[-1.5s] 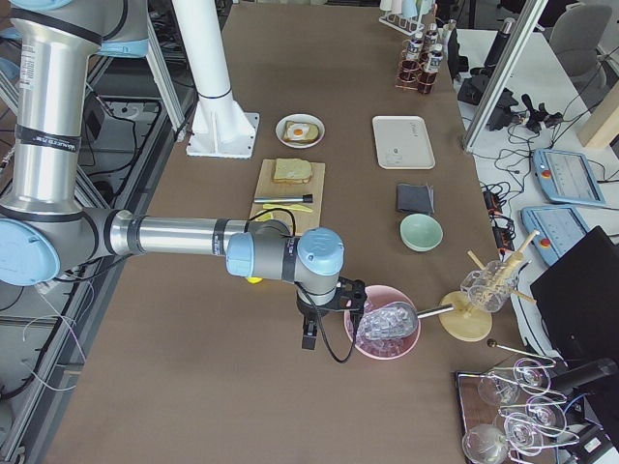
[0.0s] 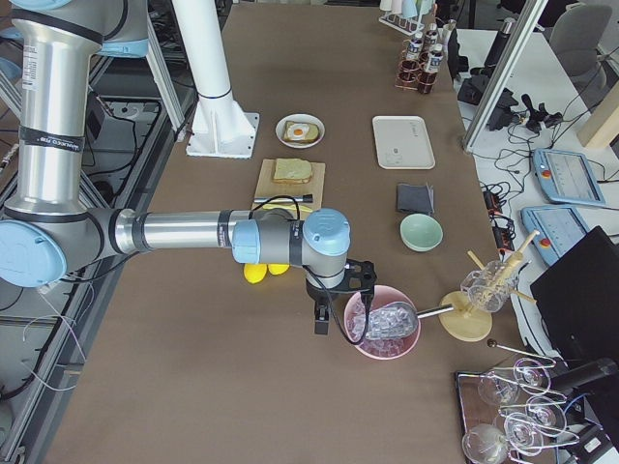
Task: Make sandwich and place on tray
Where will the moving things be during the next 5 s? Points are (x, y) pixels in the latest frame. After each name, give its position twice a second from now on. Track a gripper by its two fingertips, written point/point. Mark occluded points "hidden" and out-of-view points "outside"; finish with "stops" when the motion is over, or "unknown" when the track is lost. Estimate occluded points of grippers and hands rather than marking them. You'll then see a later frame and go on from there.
robot's left gripper: outside outside outside (362, 20)/(360, 27) (349, 55)/(349, 62) (333, 81)/(333, 88) (331, 84)/(330, 92) stops
robot's right gripper: (325, 293)/(323, 327) (344, 270)/(350, 302) (356, 238)/(366, 266) (349, 190)/(352, 216) (327, 160)/(325, 184) (305, 154)/(303, 175) (290, 160)/(288, 181) (283, 169)/(281, 189) (283, 172)/(281, 187) (282, 172)/(280, 185) (280, 174)/(279, 177)

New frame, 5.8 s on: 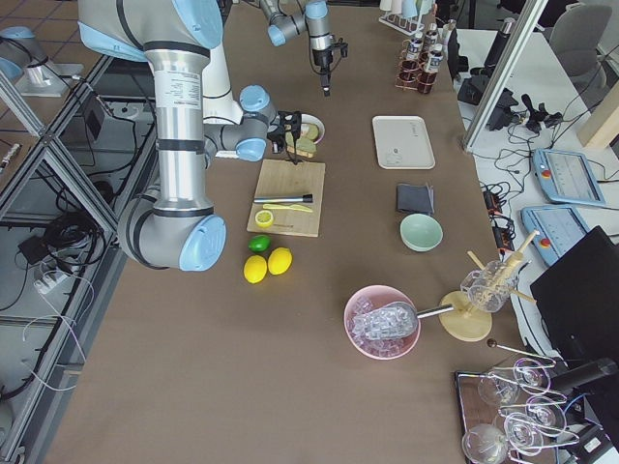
plain bread slice: (298, 144) (300, 127) stops
robot's left gripper: (329, 87)/(327, 95) (330, 83)/(328, 91) (331, 82)/(328, 90) (331, 82)/(328, 90) (331, 82)/(328, 90) (331, 82)/(328, 90) (331, 83)/(328, 91) (326, 86)/(324, 94) (314, 94)/(312, 102) (309, 104)/(308, 110) (304, 112)/(304, 115)
robot's right gripper: (285, 147)/(285, 149) (289, 123)/(289, 124) (288, 122)/(288, 123) (289, 123)/(289, 124) (290, 125)/(290, 127) (293, 123)/(292, 133) (314, 122)/(313, 142) (346, 151)/(348, 170) (362, 193)/(370, 216) (352, 234)/(362, 261) (348, 243)/(357, 271)

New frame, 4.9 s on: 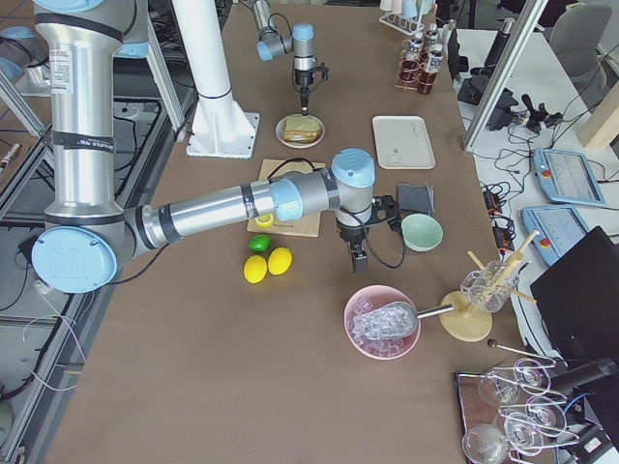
plain bread slice: (302, 126) (303, 126) (303, 126) (319, 123) (347, 119) (375, 115) (394, 117) (406, 124) (407, 128) (404, 132) (401, 136)
round white plate: (300, 130) (301, 130) (301, 130) (317, 128) (345, 124) (373, 119) (392, 121) (404, 127) (406, 132) (403, 137) (401, 141)
bread with fried egg: (301, 131) (302, 131) (302, 131) (319, 129) (347, 125) (375, 121) (394, 122) (406, 129) (407, 134) (404, 138) (401, 142)
robot's left gripper: (305, 111)/(305, 114) (303, 113)/(302, 116) (302, 117)/(302, 117) (310, 113)/(309, 113) (333, 102)/(333, 102) (365, 100)/(365, 100) (394, 103)/(394, 103) (402, 110)/(403, 110) (397, 118)/(397, 118) (396, 117)/(397, 119) (395, 103)/(398, 111)
robot's right gripper: (349, 242)/(357, 270) (348, 244)/(357, 272) (348, 244)/(357, 272) (348, 245)/(357, 273) (348, 247)/(357, 275) (348, 248)/(356, 276) (348, 248)/(356, 277) (342, 260)/(348, 289) (333, 275)/(337, 305) (330, 278)/(334, 308) (326, 284)/(329, 314)

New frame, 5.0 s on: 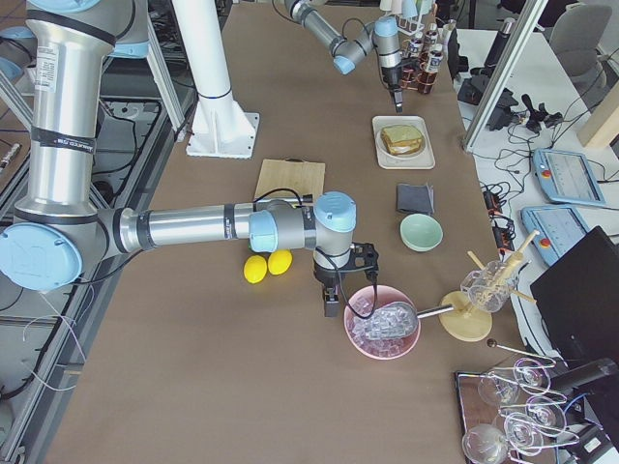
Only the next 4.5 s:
robot's left gripper: (395, 102)/(398, 110) (388, 70)/(390, 75) (373, 23)/(371, 28) (361, 2)/(358, 8) outside outside outside stops
robot's right gripper: (326, 284)/(328, 315) (319, 298)/(320, 329) (315, 312)/(312, 344) (315, 314)/(311, 347) (314, 314)/(310, 348) (314, 314)/(310, 348) (315, 310)/(311, 343) stops

